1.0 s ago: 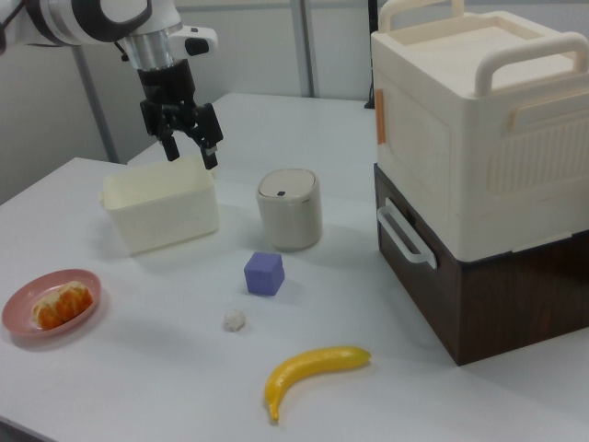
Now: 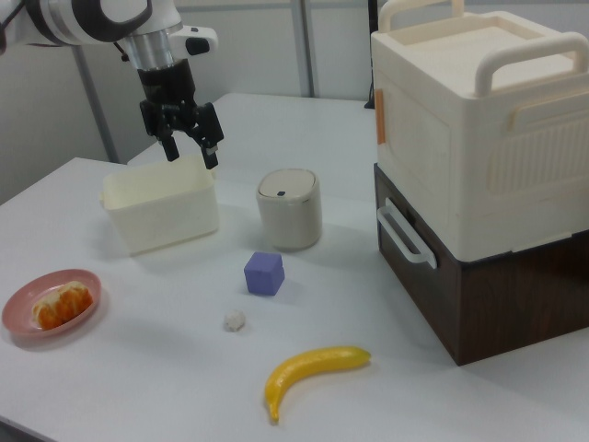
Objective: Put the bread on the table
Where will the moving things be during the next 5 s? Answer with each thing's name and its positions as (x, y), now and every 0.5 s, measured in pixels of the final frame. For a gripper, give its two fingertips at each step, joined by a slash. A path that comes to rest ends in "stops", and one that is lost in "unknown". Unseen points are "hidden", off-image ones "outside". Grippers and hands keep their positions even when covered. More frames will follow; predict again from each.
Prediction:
orange and cream bread roll: (63, 306) (63, 306) (63, 306) (63, 306) (63, 306) (63, 306) (63, 306) (68, 303) (88, 294) (109, 284) (131, 286)
gripper: (207, 165)/(173, 159) (207, 166)/(172, 160) (208, 171)/(171, 166) (179, 207)/(146, 200) (106, 247)/(78, 242) (56, 260)/(28, 256) (66, 295)/(39, 293) (75, 304)/(57, 304) (67, 291)/(63, 291) (86, 276)/(83, 277) (144, 283)/(141, 283)

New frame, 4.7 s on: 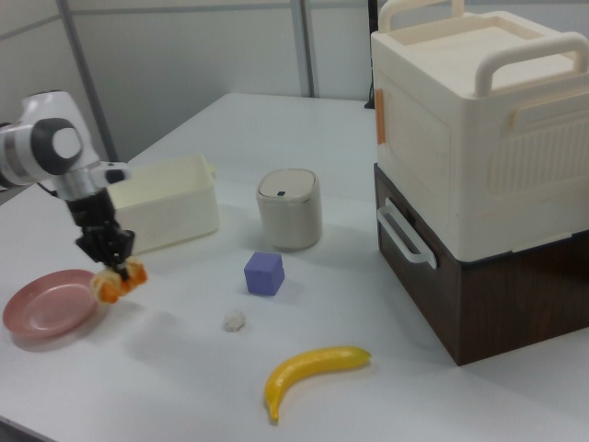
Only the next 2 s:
orange and cream bread roll: (119, 280) (143, 293) (163, 303) stops
gripper: (124, 280)/(121, 280) (150, 283)/(139, 283) (194, 226)/(162, 224) (211, 178)/(180, 166) (217, 168)/(185, 157)

